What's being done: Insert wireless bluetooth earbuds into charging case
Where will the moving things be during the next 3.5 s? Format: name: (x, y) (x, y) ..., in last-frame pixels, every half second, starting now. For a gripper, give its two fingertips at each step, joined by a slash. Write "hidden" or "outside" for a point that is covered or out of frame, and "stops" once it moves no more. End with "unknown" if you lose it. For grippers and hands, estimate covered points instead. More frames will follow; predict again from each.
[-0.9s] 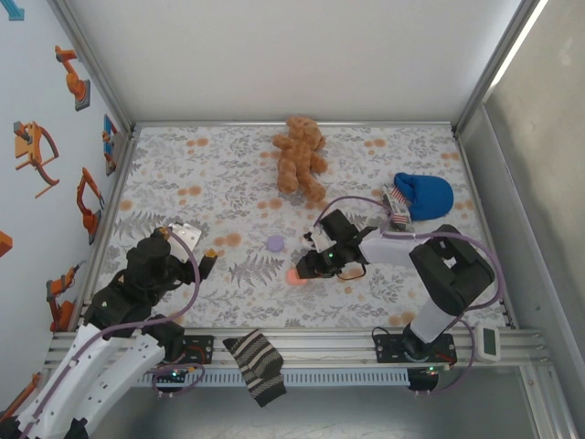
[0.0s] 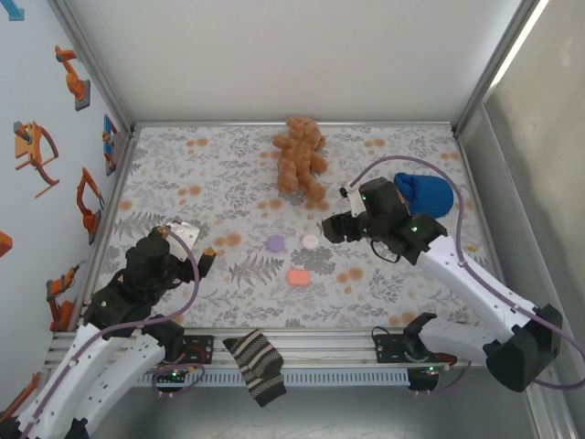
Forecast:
robot's left gripper: (170, 233)/(204, 250) (153, 228)/(192, 234) (148, 232)/(185, 232) (142, 231)/(177, 225) (152, 231)/(185, 226) (166, 217)/(198, 216) (172, 213)/(203, 213) (164, 205)/(194, 203)
robot's right gripper: (324, 225)/(347, 218) (365, 209)/(401, 205) (401, 218)/(435, 224) (396, 211)/(428, 216) (396, 199)/(427, 203) stops

